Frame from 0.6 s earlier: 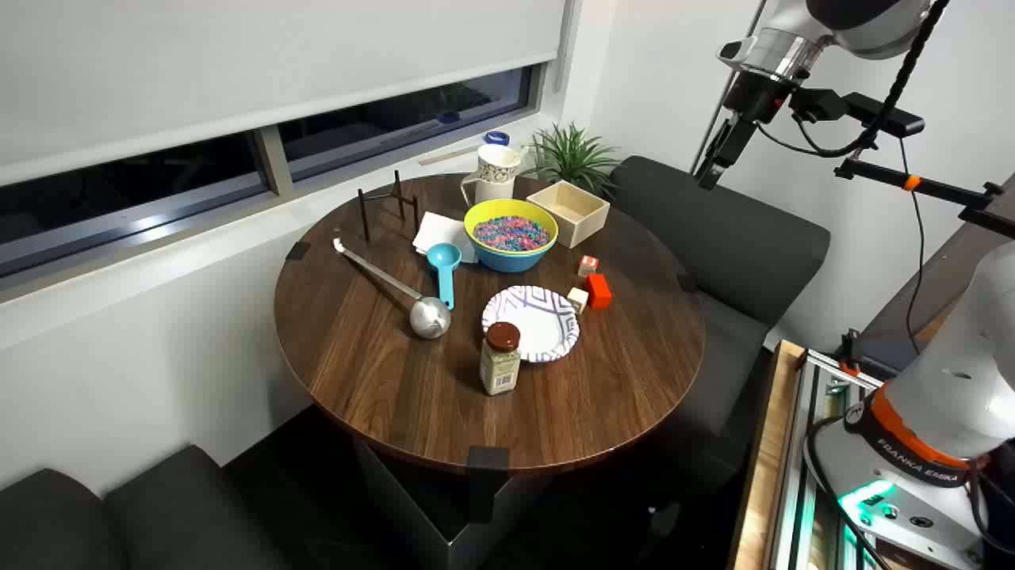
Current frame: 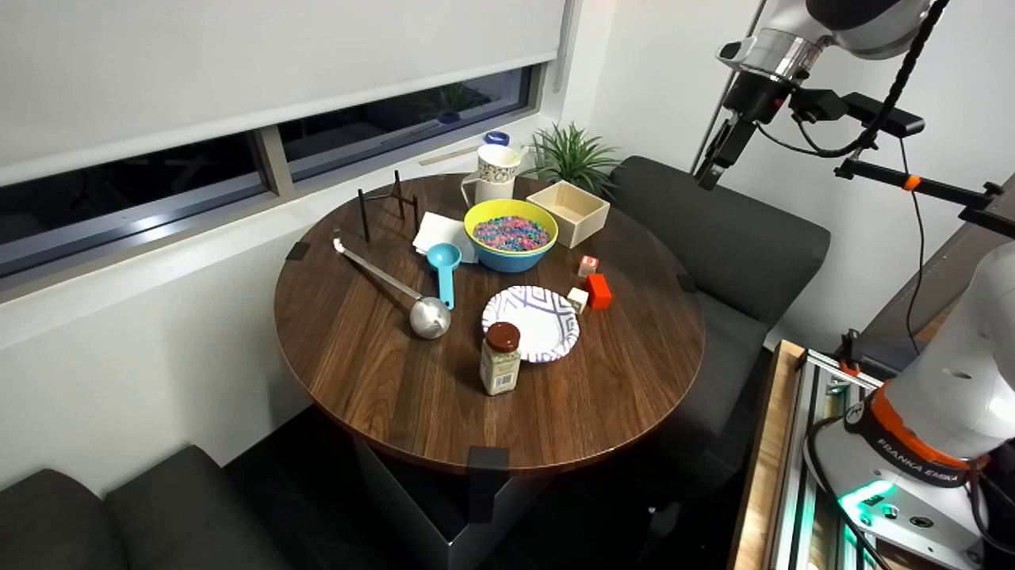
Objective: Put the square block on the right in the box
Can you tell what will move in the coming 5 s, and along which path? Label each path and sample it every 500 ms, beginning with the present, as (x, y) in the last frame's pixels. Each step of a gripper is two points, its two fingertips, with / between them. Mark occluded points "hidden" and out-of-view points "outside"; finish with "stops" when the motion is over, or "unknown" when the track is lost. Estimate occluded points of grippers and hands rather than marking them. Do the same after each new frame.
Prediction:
small wooden block with red print: (588, 266) (588, 266) (588, 266) (588, 267) (587, 267) (586, 264) (581, 215) (576, 165) (588, 181) (581, 201) (574, 208)
gripper: (700, 181)/(704, 189) (685, 193)/(683, 204) (647, 241)/(633, 260) (621, 250)/(605, 271) (603, 244)/(587, 265) (592, 262)/(585, 271) (580, 225)/(572, 233) (584, 163)/(574, 168) (590, 182)/(580, 187) (588, 203)/(578, 208) (589, 197)/(568, 210)

